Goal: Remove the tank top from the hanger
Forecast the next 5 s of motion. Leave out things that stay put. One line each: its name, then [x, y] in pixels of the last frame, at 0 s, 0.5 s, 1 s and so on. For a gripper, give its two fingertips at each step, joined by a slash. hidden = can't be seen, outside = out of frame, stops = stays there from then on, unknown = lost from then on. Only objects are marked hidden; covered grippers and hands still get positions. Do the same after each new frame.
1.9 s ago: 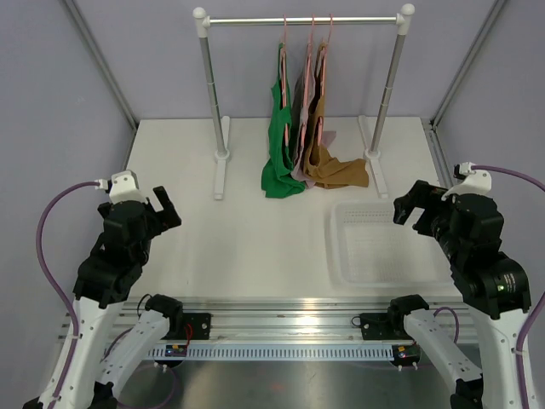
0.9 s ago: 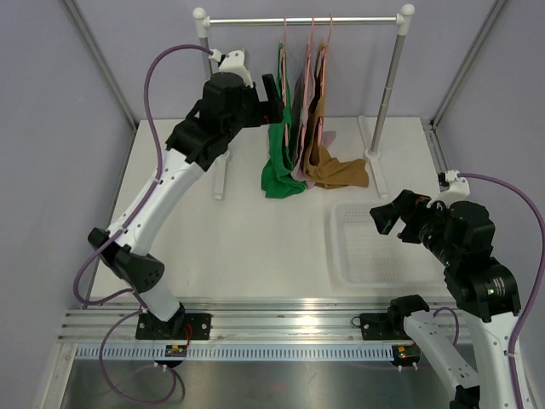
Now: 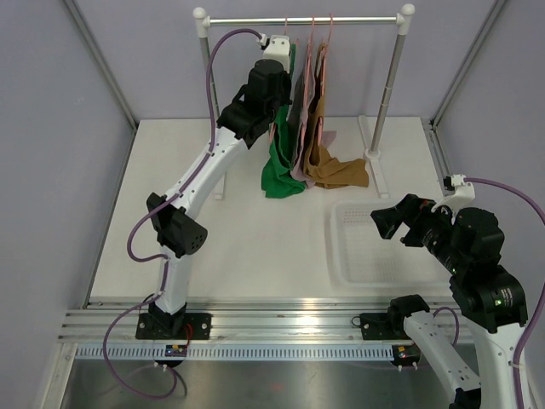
green tank top: [284, 142] [282, 141] [263, 124] [216, 193] [211, 244] [210, 256] [210, 256] [213, 255] [220, 250] [237, 244] [267, 259]
pink wire hanger: [284, 83] [277, 79] [242, 73] [200, 144] [215, 209] [218, 224] [218, 224] [220, 224] [225, 217] [236, 165] [224, 120]
robot's left gripper: [280, 83]/[281, 83] [274, 77]/[274, 77] [242, 65]/[243, 65] [171, 149]/[171, 149] [217, 215]/[217, 215] [219, 220]/[219, 220] [219, 221]/[219, 221] [219, 222]/[219, 222] [221, 224]/[221, 224] [236, 182]/[236, 182] [221, 134]/[222, 134]
robot's right gripper: [373, 212]/[402, 215] [374, 210]/[403, 213] [374, 206]/[403, 207] [338, 195]/[354, 193] [267, 198]/[285, 196] [243, 208]/[263, 205] [247, 194]/[263, 192] [261, 191]/[261, 191] [286, 184]/[286, 184] [308, 187]/[308, 187] [298, 216]/[298, 216]

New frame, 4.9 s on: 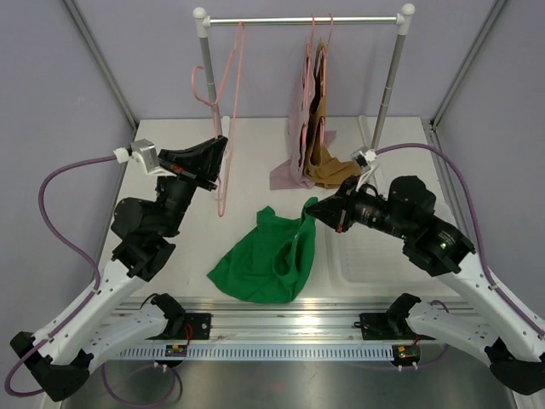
green tank top: [267, 258] [268, 262] [268, 262] [268, 262] [268, 262] [262, 264] [264, 263] [295, 229] [357, 230] [367, 251] [373, 251]
pink wire hanger: [223, 115] [229, 149] [233, 106] [239, 75] [247, 82] [247, 79] stops
robot's left gripper: [224, 136]/[224, 136] [231, 150]/[231, 150] [238, 108]/[238, 108] [243, 70]/[243, 70] [226, 89]/[252, 78] [166, 127]/[195, 117] [148, 191]/[179, 184] [154, 208]/[187, 203] [156, 209]/[189, 204] [158, 209]/[190, 204] [174, 185]/[204, 182]
robot's right gripper: [306, 208]/[306, 208] [274, 249]/[298, 238] [291, 230]/[317, 220] [292, 241]/[318, 231] [279, 254]/[304, 242] [262, 276]/[285, 259] [266, 263]/[266, 262] [293, 214]/[294, 214] [386, 200]/[386, 200] [362, 236]/[382, 236] [363, 207]/[399, 213]

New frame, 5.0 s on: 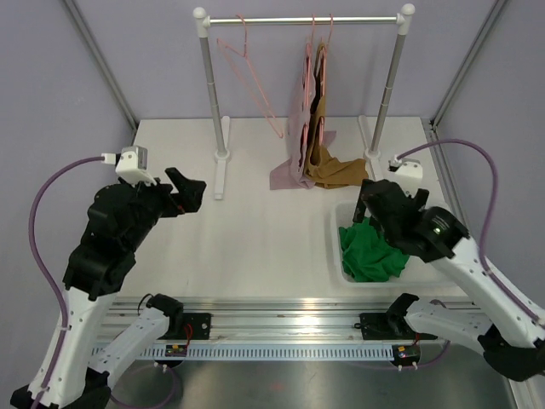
mauve tank top: [301, 132] [301, 132] [301, 132] [300, 132] [299, 132] [296, 128] [285, 125] [248, 174] [233, 230] [231, 256] [237, 251]
pink wire hanger: [307, 85] [307, 85] [307, 85] [306, 84] [303, 83] [294, 77] [276, 74] [229, 126] [221, 196] [222, 230] [223, 233]
robot's left gripper: [174, 185]/[204, 182] [258, 115]/[292, 119] [293, 86]/[320, 89] [294, 81]/[306, 82] [296, 81]/[300, 81] [296, 76]/[297, 76] [275, 65]/[275, 65] [227, 123]/[228, 123] [211, 213]/[211, 213] [223, 234]/[223, 234] [220, 235]/[220, 235]
robot's right gripper: [363, 207]/[399, 213] [366, 207]/[398, 214] [350, 221]/[376, 223] [342, 230]/[365, 230] [341, 230]/[365, 230] [342, 230]/[365, 229] [340, 229]/[364, 227] [330, 223]/[353, 218] [275, 215]/[294, 206] [252, 207]/[271, 201] [270, 198]/[270, 198]

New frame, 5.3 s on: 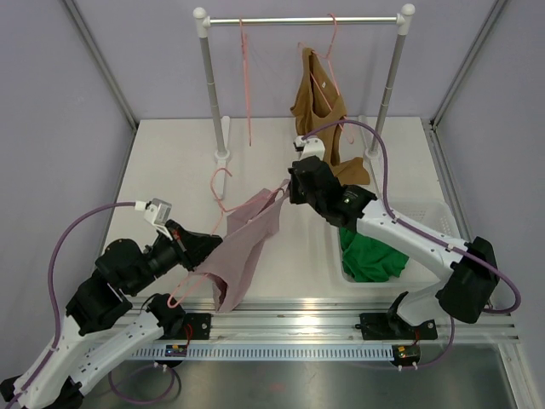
mauve tank top: [241, 247] [240, 248] [252, 255] [268, 263] [270, 266] stops
pink wire hanger: [224, 234] [233, 206] [238, 159] [239, 115] [260, 107] [262, 71] [257, 75] [255, 77] [257, 81] [255, 79] [253, 77]
robot's left gripper: [221, 238]/[221, 238] [222, 222]/[222, 222] [240, 154]/[240, 154] [237, 123]/[237, 123] [267, 108]/[267, 108] [262, 67]/[262, 67] [260, 78]/[261, 78] [258, 79]/[258, 78] [246, 84]/[265, 79] [186, 88]/[221, 78] [163, 186]/[196, 181]
robot's right gripper: [292, 185]/[292, 185] [288, 206]/[288, 206] [291, 233]/[291, 233] [282, 255]/[290, 248] [277, 252]/[301, 239] [287, 252]/[311, 240] [287, 255]/[311, 244] [285, 255]/[309, 244] [283, 256]/[309, 244] [270, 268]/[294, 255] [272, 264]/[272, 264]

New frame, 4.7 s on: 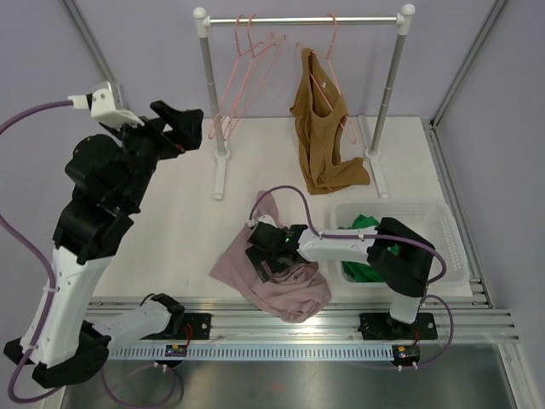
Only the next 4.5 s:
mauve tank top: [270, 266] [272, 264] [308, 212] [368, 235] [395, 248] [396, 248] stops
robot's left gripper: [167, 118]/[201, 109] [158, 205]/[191, 200] [149, 222]/[182, 217] [149, 221]/[182, 217] [150, 219]/[184, 216] [137, 224]/[170, 215] [125, 223]/[159, 210] [121, 221]/[158, 211] [128, 225]/[165, 216] [126, 223]/[162, 214]
robot's right gripper: [265, 275]/[289, 260] [273, 260]/[273, 260] [316, 192]/[316, 192] [418, 177]/[418, 177] [402, 229]/[402, 229] [388, 221]/[411, 239] [392, 183]/[427, 197] [409, 200]/[449, 205] [404, 210]/[443, 213] [400, 207]/[438, 211]

